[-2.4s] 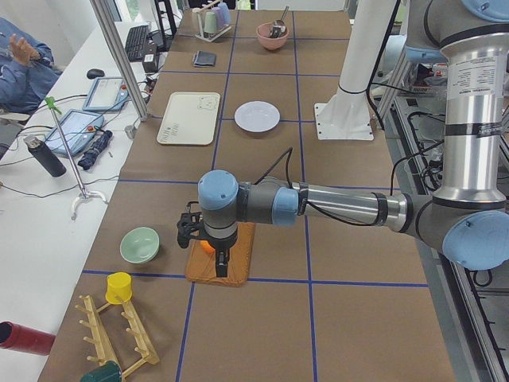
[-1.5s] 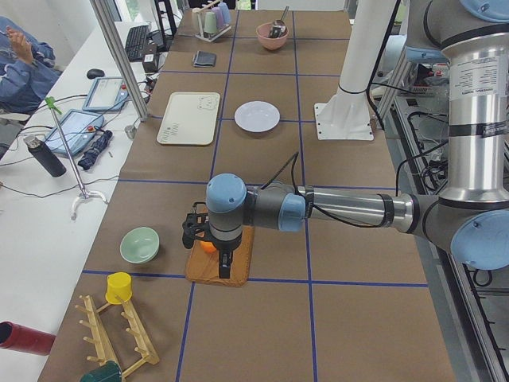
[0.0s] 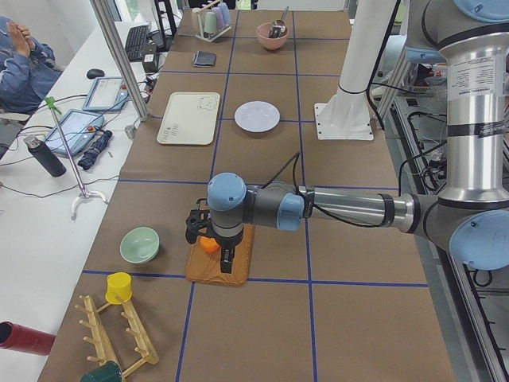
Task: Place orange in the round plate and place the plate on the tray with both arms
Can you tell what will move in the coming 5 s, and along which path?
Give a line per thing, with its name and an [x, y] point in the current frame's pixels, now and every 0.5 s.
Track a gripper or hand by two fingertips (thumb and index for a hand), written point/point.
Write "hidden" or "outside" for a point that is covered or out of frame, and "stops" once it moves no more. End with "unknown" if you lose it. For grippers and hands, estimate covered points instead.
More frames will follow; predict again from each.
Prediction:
orange fruit: [210, 242] [210, 242] [210, 242] [210, 242] [210, 242] [211, 241] [211, 240] [208, 233] [216, 184] [226, 152] [237, 137]
human hand on the left: [9, 25]/[14, 22] [7, 23]/[10, 17] [5, 22]/[7, 13] [9, 25]/[13, 17] [14, 29]/[19, 21] [21, 36]/[29, 30] [29, 43]/[39, 40] [35, 48]/[46, 48] [31, 44]/[41, 44] [24, 38]/[33, 37] [16, 33]/[22, 28]
human hand on the right: [22, 29]/[17, 25] [19, 29]/[14, 22] [17, 28]/[11, 19] [21, 30]/[18, 22] [25, 32]/[25, 25] [32, 37]/[30, 32] [39, 42]/[36, 41] [44, 45]/[39, 46] [42, 44]/[36, 43] [36, 42]/[30, 39] [28, 39]/[22, 34]
robot's left gripper: [228, 268]/[231, 240] [218, 247]/[225, 223] [204, 242]/[213, 220] [206, 246]/[214, 224] [206, 250]/[213, 229] [207, 251]/[215, 230] [209, 251]/[217, 231] [208, 244]/[214, 229] [209, 195]/[212, 180] [237, 148]/[236, 136] [253, 125]/[252, 115]
robot's right gripper: [256, 10]/[254, 5] [256, 10]/[254, 6] [256, 12]/[254, 8] [257, 13]/[254, 9] [257, 13]/[254, 9] [257, 13]/[254, 9] [257, 14]/[254, 9] [257, 13]/[254, 9] [256, 13]/[254, 9] [255, 14]/[253, 10] [248, 18]/[247, 14]

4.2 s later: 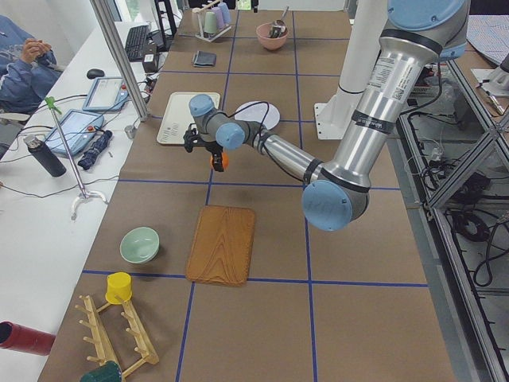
orange fruit: [220, 161] [231, 145] [243, 129] [254, 114] stops
human hand on the left: [29, 41]/[38, 42] [20, 36]/[28, 33] [12, 30]/[18, 24] [4, 24]/[7, 14] [5, 24]/[7, 14] [10, 27]/[12, 17] [24, 35]/[33, 28] [26, 35]/[35, 35] [18, 31]/[25, 28] [10, 28]/[14, 21] [7, 26]/[9, 17]
human hand on the right: [41, 44]/[34, 42] [32, 41]/[26, 37] [24, 38]/[18, 32] [16, 35]/[10, 27] [16, 35]/[11, 26] [20, 35]/[16, 27] [31, 40]/[33, 33] [37, 41]/[32, 37] [30, 38]/[25, 32] [22, 34]/[17, 26] [19, 31]/[14, 22]
robot's left gripper: [222, 170]/[223, 156] [247, 136]/[246, 125] [255, 120]/[254, 110] [258, 120]/[257, 111] [260, 122]/[259, 113] [260, 122]/[259, 113] [258, 121]/[257, 109] [247, 121]/[246, 107] [239, 122]/[238, 105] stops
robot's right gripper: [256, 14]/[254, 9] [252, 15]/[250, 11] [247, 22]/[246, 18] [249, 40]/[248, 36] [250, 58]/[249, 55] [251, 69]/[251, 66] [251, 78]/[251, 75] [248, 88]/[250, 86] [250, 94]/[253, 94] [252, 97]/[254, 99] [257, 100]/[258, 104]

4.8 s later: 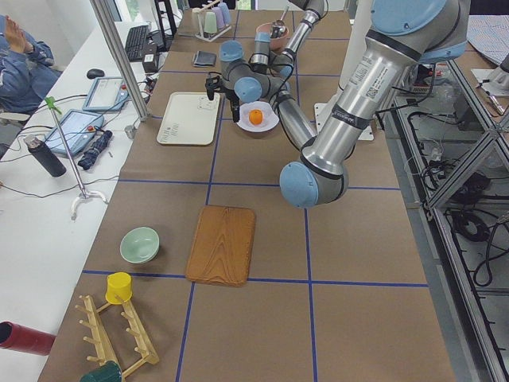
orange fruit: [255, 117] [255, 117] [255, 117] [255, 118] [254, 118] [246, 117] [234, 116] [214, 115] [195, 115] [189, 115] [186, 115]
white round plate: [257, 116] [257, 116] [257, 116] [257, 117] [256, 118] [249, 113] [238, 111] [219, 111] [201, 111] [196, 112] [193, 112]
human hand on the left: [6, 25]/[7, 17] [8, 26]/[11, 18] [11, 27]/[15, 19] [13, 27]/[18, 19] [15, 26]/[21, 17] [14, 26]/[18, 17] [14, 27]/[19, 17] [17, 28]/[24, 19] stops
human hand on the right: [18, 32]/[13, 22] [20, 30]/[16, 21] [23, 29]/[20, 20] [24, 29]/[23, 20] [24, 31]/[23, 22] [24, 32]/[22, 23] [25, 32]/[22, 25] [26, 34]/[24, 26] [28, 36]/[27, 28] [29, 33]/[28, 26] [29, 30]/[29, 22]
robot's right gripper: [255, 99]/[257, 103] [258, 101]/[259, 105] [259, 103]/[260, 107] [259, 106]/[260, 108] [260, 106]/[260, 106] [256, 100]/[256, 100] [244, 94]/[245, 94] [227, 97]/[227, 97] [212, 102]/[213, 103] [207, 104]/[208, 105] [205, 103]/[209, 106]

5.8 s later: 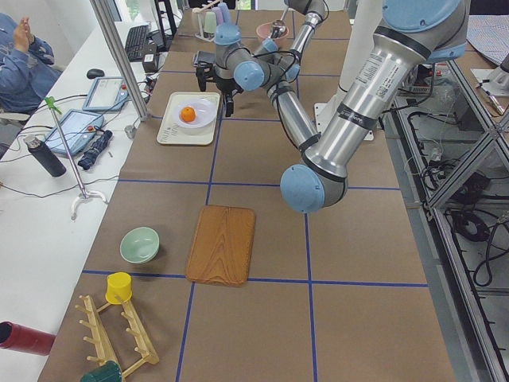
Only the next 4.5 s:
human hand on the left: [18, 28]/[25, 18] [18, 28]/[24, 18] [18, 28]/[23, 18] [18, 28]/[22, 17] [16, 27]/[20, 17] [14, 27]/[17, 16] [11, 26]/[14, 16] [8, 25]/[10, 15] [4, 24]/[5, 15] [2, 23]/[2, 14]
human hand on the right: [27, 32]/[26, 24] [27, 31]/[27, 23] [28, 30]/[27, 22] [28, 30]/[27, 21] [26, 30]/[25, 21] [25, 31]/[22, 22] [23, 30]/[20, 22] [21, 29]/[17, 20] [18, 27]/[15, 19] [17, 26]/[13, 17]
robot's left gripper: [228, 117]/[224, 100] [222, 133]/[221, 115] [212, 164]/[218, 146] [202, 195]/[213, 176] [198, 217]/[211, 196] [201, 234]/[212, 210] [204, 242]/[215, 217] [210, 248]/[221, 222] [208, 244]/[219, 218] [206, 242]/[217, 217]
robot's right gripper: [221, 88]/[229, 96] [225, 69]/[230, 72] [221, 36]/[222, 37] [224, 22]/[223, 21] [229, 16]/[226, 10] [232, 2]/outside outside [243, 1]/outside [244, 4]/outside [245, 10]/[241, 4]

